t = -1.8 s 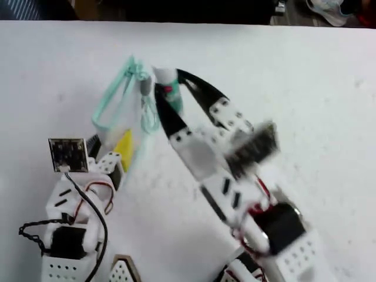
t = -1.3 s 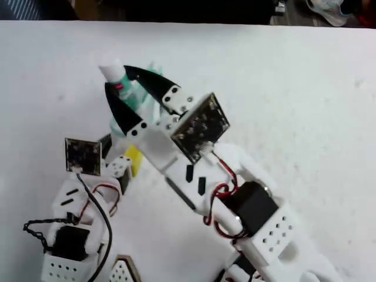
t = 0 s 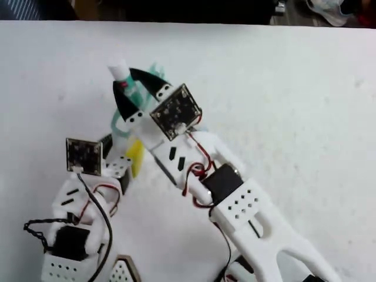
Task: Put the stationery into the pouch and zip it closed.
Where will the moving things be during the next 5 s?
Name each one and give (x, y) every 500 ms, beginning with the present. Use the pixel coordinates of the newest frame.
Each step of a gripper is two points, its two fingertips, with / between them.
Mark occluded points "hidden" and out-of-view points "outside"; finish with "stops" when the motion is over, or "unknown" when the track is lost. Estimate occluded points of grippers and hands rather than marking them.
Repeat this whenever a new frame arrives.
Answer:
clear pouch with teal zipper: (136, 110) (134, 110) (128, 111) (122, 111) (118, 112) (119, 112) (120, 112) (120, 112) (120, 112) (123, 111) (133, 111)
green and white glue stick: (126, 84) (137, 95) hidden hidden hidden hidden hidden hidden hidden hidden hidden
pale blue eraser: (207, 141) (207, 141) hidden hidden hidden hidden hidden (206, 145) hidden (167, 99) (128, 114)
left gripper: (112, 133)/(142, 135) (109, 132)/(138, 133) (103, 133)/(132, 131) (96, 133)/(127, 129) (91, 134)/(122, 128) (92, 134)/(123, 128) (93, 134)/(124, 128) (94, 133)/(125, 128) (94, 133)/(125, 128) (97, 133)/(126, 129) (107, 133)/(131, 132)
right gripper: (115, 81)/(130, 68) (122, 96)/(144, 76) (148, 111)/(170, 96) (175, 126)/(196, 116) (196, 139)/(216, 133) (197, 142)/(215, 137) (199, 145)/(213, 140) (199, 141)/(211, 136) (190, 113)/(202, 107) (157, 100)/(172, 92) (117, 115)/(132, 100)

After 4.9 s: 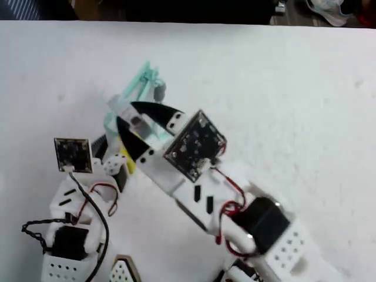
clear pouch with teal zipper: (133, 110) (133, 111) (133, 111) (133, 112) (134, 112) (135, 112) (138, 113) (141, 115) (146, 115) (165, 104) (186, 103)
pale blue eraser: (128, 115) (126, 107) (124, 100) (123, 93) hidden hidden hidden hidden hidden hidden hidden
left gripper: (107, 133)/(130, 132) (107, 134)/(131, 133) (107, 134)/(132, 134) (107, 134)/(134, 134) (108, 134)/(141, 133) (109, 133)/(142, 135) (113, 134)/(145, 137) (116, 135)/(148, 138) (120, 135)/(152, 139) (121, 137)/(156, 141) (117, 142)/(154, 146)
right gripper: (117, 116)/(131, 102) (115, 109)/(137, 90) (114, 102)/(142, 79) (115, 92)/(151, 65) (125, 77)/(163, 54) (122, 99)/(149, 80) (126, 104)/(151, 87) (130, 109)/(153, 94) (137, 109)/(156, 98) (164, 88)/(174, 82) (187, 82)/(195, 77)

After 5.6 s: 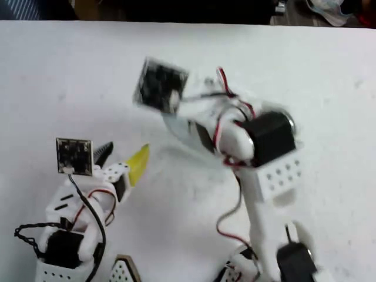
clear pouch with teal zipper: (199, 130) (214, 151) (216, 160) (194, 177) (184, 180) (178, 163) (169, 142) (168, 145) (173, 151) stops
left gripper: (112, 142)/(149, 144) (122, 146)/(157, 156) (136, 157)/(171, 180) (138, 160)/(171, 196) (153, 169)/(176, 193) (149, 161)/(164, 179) (147, 147)/(161, 163) (159, 151)/(170, 167) (168, 161)/(177, 176) (168, 163)/(177, 177) (167, 160)/(176, 175)
right gripper: (200, 109)/(207, 101) (205, 145)/(208, 134) (202, 162)/(203, 152) (181, 183)/(180, 173) (175, 184)/(172, 173) (174, 171)/(174, 154) (176, 144)/(188, 114) (166, 127)/(192, 95) (158, 144)/(182, 125) (162, 153)/(180, 137) (162, 146)/(179, 132)

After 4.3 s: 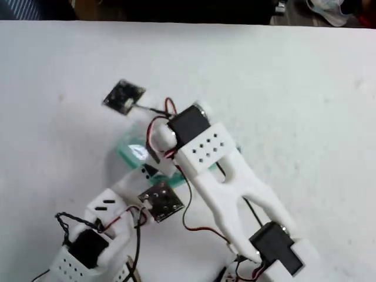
clear pouch with teal zipper: (175, 153) (174, 151) (173, 148) (172, 148) (172, 147) (173, 146) (170, 149) (162, 144) (158, 137) (165, 127) (166, 125)
left gripper: (169, 164)/(177, 177) (167, 161)/(176, 176) (165, 158)/(175, 174) (167, 157)/(176, 174) (169, 157)/(176, 174) (165, 155)/(174, 171) (166, 157)/(174, 172) (167, 155)/(175, 171) (161, 151)/(169, 165) (148, 142)/(161, 147) (145, 140)/(159, 144)
right gripper: (162, 156)/(181, 140) (162, 148)/(179, 134) (163, 141)/(178, 128) (165, 138)/(179, 126) (167, 135)/(181, 125) (164, 139)/(183, 121) (163, 148)/(178, 134) (175, 137)/(184, 130) (163, 126)/(171, 119) (160, 115)/(167, 110) (154, 127)/(164, 116)

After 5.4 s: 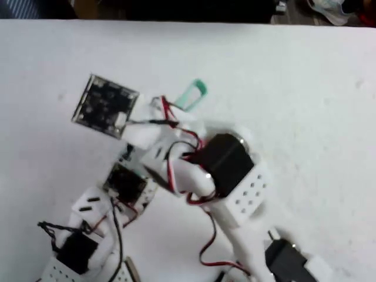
clear pouch with teal zipper: (166, 125) (167, 126) (167, 126) (166, 126) (161, 121) (160, 120) (160, 119) (160, 119) (159, 119) (157, 118) (155, 116)
left gripper: (146, 141)/(160, 145) (147, 143)/(162, 147) (146, 143)/(160, 147) (146, 142)/(160, 145) (139, 139)/(153, 141) (138, 139)/(152, 140) (138, 138)/(153, 139) (138, 137)/(153, 138) (137, 138)/(152, 139) (135, 138)/(149, 138) (133, 137)/(147, 137)
right gripper: (147, 141)/(160, 125) (148, 140)/(157, 130) (139, 115)/(146, 107) (175, 116)/(180, 111) (173, 110)/(187, 96) (139, 157)/(162, 118) (114, 175)/(149, 141) (111, 172)/(136, 147) (113, 155)/(127, 139) (129, 112)/(142, 107) (175, 134)/(185, 127)

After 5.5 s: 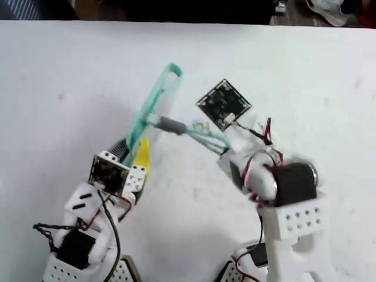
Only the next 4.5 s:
clear pouch with teal zipper: (152, 115) (150, 115) (149, 115) (149, 115) (149, 115) (148, 114) (141, 111) (141, 109) (143, 110) (147, 117)
left gripper: (131, 137)/(146, 136) (128, 137)/(143, 135) (127, 137)/(142, 135) (127, 137)/(142, 135) (127, 137)/(142, 135) (125, 137)/(141, 135) (120, 139)/(134, 137) (121, 134)/(140, 136) (124, 128)/(147, 133) (125, 134)/(145, 134)
right gripper: (222, 155)/(229, 147) (240, 156)/(264, 140) (242, 175)/(273, 146) (211, 188)/(223, 159) (152, 163)/(175, 130) (132, 151)/(156, 120) (129, 139)/(148, 109) (139, 135)/(153, 115) (150, 138)/(159, 127) (148, 138)/(158, 127)

